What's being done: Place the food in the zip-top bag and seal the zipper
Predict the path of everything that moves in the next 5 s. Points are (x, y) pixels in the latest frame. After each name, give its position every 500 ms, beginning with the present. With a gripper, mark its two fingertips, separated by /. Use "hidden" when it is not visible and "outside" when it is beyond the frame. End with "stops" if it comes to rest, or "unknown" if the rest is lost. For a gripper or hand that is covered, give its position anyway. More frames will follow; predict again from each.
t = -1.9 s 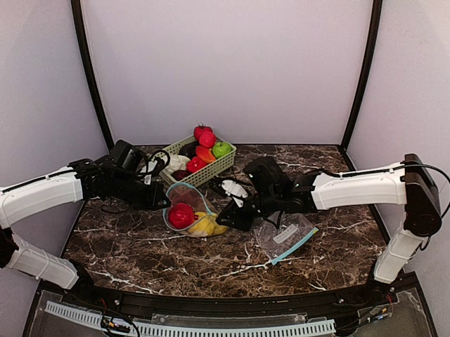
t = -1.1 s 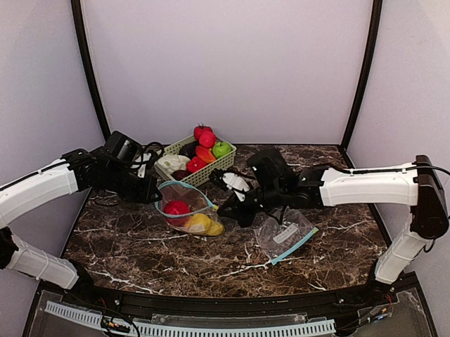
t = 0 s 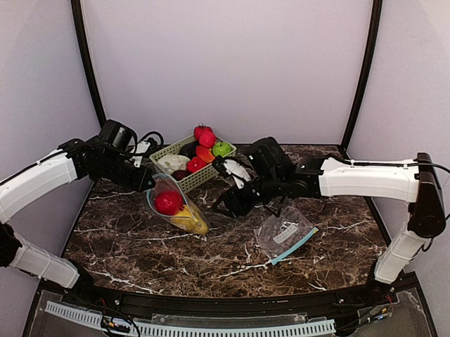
green produce basket: (195, 164) (195, 164) (195, 164) (195, 164) (195, 164) (195, 164) (195, 164) (195, 163) (194, 163) (197, 164) (210, 170)
pinkish-red apple: (207, 139) (207, 139) (207, 139) (207, 139) (207, 139) (207, 139) (207, 139) (207, 139) (206, 138) (209, 140) (226, 145)
robot's left gripper: (154, 184)/(154, 184) (150, 189)/(150, 189) (149, 189)/(149, 189) (152, 191)/(153, 191) stops
robot's right gripper: (214, 209)/(225, 199) (223, 170)/(242, 164) (212, 147)/(232, 143) (206, 144)/(225, 138) (206, 153)/(223, 149) (221, 150)/(235, 151) (226, 148)/(234, 152) (225, 154)/(230, 159) (225, 154)/(227, 156) (229, 155)/(229, 156) (245, 162)/(245, 162)

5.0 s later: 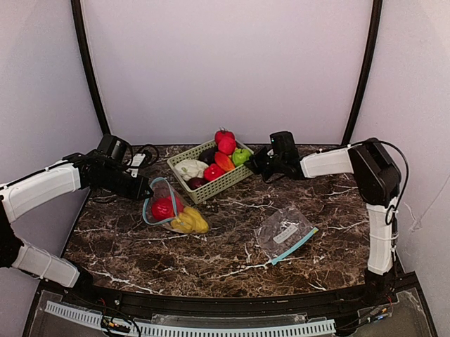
green produce basket: (211, 171) (223, 175) stops
pinkish-red apple: (227, 145) (240, 152) (240, 152) (239, 151) (239, 150) (239, 145) (238, 131) (217, 149) (184, 188) (178, 203) (184, 206)
robot's right gripper: (246, 163)/(247, 163) (262, 161)/(272, 172) (249, 145)/(267, 150) (240, 151)/(258, 153) (233, 149)/(250, 150) (233, 150)/(246, 151) (235, 133)/(247, 134) (207, 156)/(217, 148) (173, 203)/(179, 187) (175, 213)/(184, 197) (175, 212)/(190, 189)

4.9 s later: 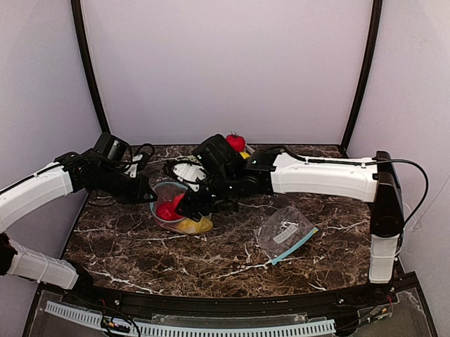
zip-top bag with food: (180, 211) (180, 211) (180, 211) (181, 211) (181, 211) (181, 211) (180, 211) (180, 211) (178, 214) (185, 220) (189, 224)
pinkish-red apple: (184, 205) (184, 208) (187, 213) (193, 216) (194, 217) (194, 218) (193, 218) (193, 218) (191, 220) (195, 222) (199, 226)
robot's left gripper: (156, 199)/(157, 198) (157, 199)/(157, 199) (157, 199)/(158, 199) (157, 197)/(157, 197) (157, 197)/(157, 197) (158, 197)/(158, 197) (157, 197)/(158, 197) (157, 197)/(158, 197) (151, 197)/(155, 197) (159, 181)/(171, 193) (206, 200)/(206, 213)
robot's right gripper: (176, 212)/(190, 190) (172, 206)/(191, 183) (169, 203)/(192, 183) (181, 209)/(204, 190) (185, 210)/(208, 191) (197, 207)/(211, 190) (210, 229)/(216, 218) (209, 228)/(212, 223) (208, 226)/(208, 226) (211, 228)/(211, 228) (215, 227)/(215, 227)

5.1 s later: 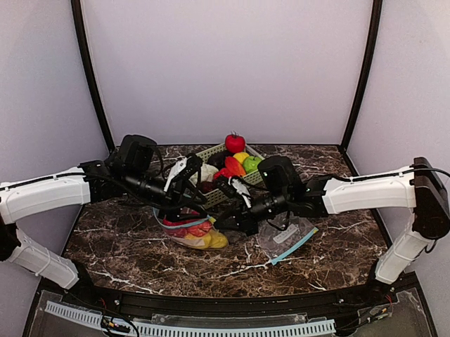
zip-top bag with food: (190, 225) (190, 227) (191, 229) (191, 228) (192, 227) (197, 229) (203, 227) (196, 226) (190, 225) (193, 229) (195, 232)
pinkish-red apple: (199, 226) (199, 227) (199, 229) (200, 229) (201, 227) (205, 225) (207, 221) (201, 219) (195, 220) (197, 222) (199, 226)
robot's left gripper: (207, 202)/(206, 215) (215, 215)/(214, 223) (215, 221)/(215, 224) (215, 222)/(215, 224) (217, 217)/(217, 218) (217, 212)/(217, 214) (213, 205)/(213, 207) (210, 201)/(210, 203) (198, 207)/(198, 208) (200, 210)/(201, 211) (202, 212)/(202, 213)
robot's right gripper: (215, 226)/(215, 226) (216, 227)/(216, 227) (217, 227)/(217, 227) (218, 227)/(218, 227) (223, 221)/(223, 221) (229, 216)/(229, 215) (238, 206)/(239, 206) (248, 200)/(248, 200) (265, 200)/(266, 199) (232, 213)/(239, 200) (212, 218)/(216, 208)

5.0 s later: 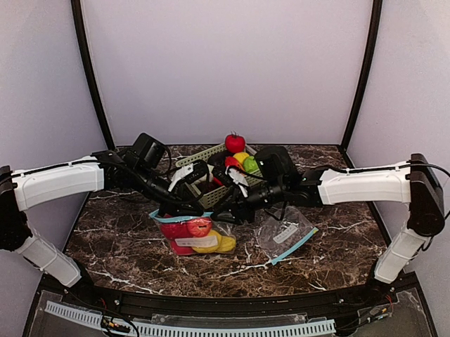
zip-top bag with food: (195, 232) (196, 231) (208, 228) (217, 226) (226, 225) (235, 223) (236, 223) (232, 225) (210, 243) (192, 261) (200, 260)
pinkish-red apple: (199, 226) (200, 225) (211, 219) (222, 217) (231, 215) (240, 213) (240, 212) (235, 215) (210, 232) (191, 250) (205, 248)
robot's left gripper: (202, 212)/(202, 213) (202, 211)/(202, 212) (208, 204)/(208, 206) (204, 204)/(204, 205) (202, 203)/(202, 205) (201, 201)/(201, 203) (199, 196)/(199, 198) (196, 199)/(196, 200) (181, 174)/(185, 192) (163, 154)/(174, 171) (164, 156)/(176, 172)
robot's right gripper: (212, 218)/(215, 209) (213, 215)/(213, 215) (227, 208)/(227, 208) (240, 205)/(240, 205) (250, 203)/(250, 203) (257, 201)/(257, 201) (259, 199)/(259, 198) (254, 205)/(254, 205) (226, 234)/(226, 234) (203, 241)/(203, 241) (220, 235)/(228, 231)

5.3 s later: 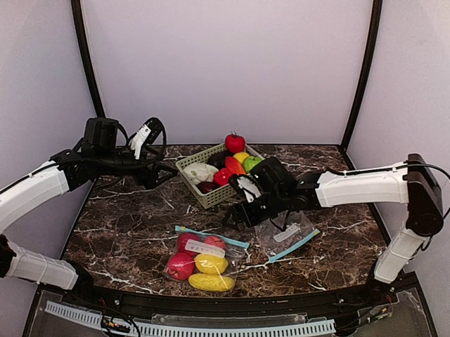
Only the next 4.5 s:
empty zip-top bag: (286, 233) (286, 233) (286, 233) (282, 234) (293, 250) (301, 258) (301, 258) (303, 258) (262, 229) (224, 229)
robot's left gripper: (164, 157)/(176, 172) (131, 149)/(152, 154) (129, 148)/(150, 153) (130, 148)/(151, 153) (130, 148)/(151, 153) (132, 148)/(152, 153) (137, 151)/(156, 155) (140, 153)/(158, 156) (172, 176)/(186, 173) (185, 202)/(196, 190)
robot's right gripper: (224, 223)/(241, 216) (292, 216)/(314, 221) (308, 224)/(324, 230) (309, 226)/(317, 229) (308, 227)/(308, 227) (278, 223)/(285, 222) (268, 253)/(288, 246) (282, 252)/(283, 252) (249, 221)/(249, 221) (210, 226)/(210, 226)

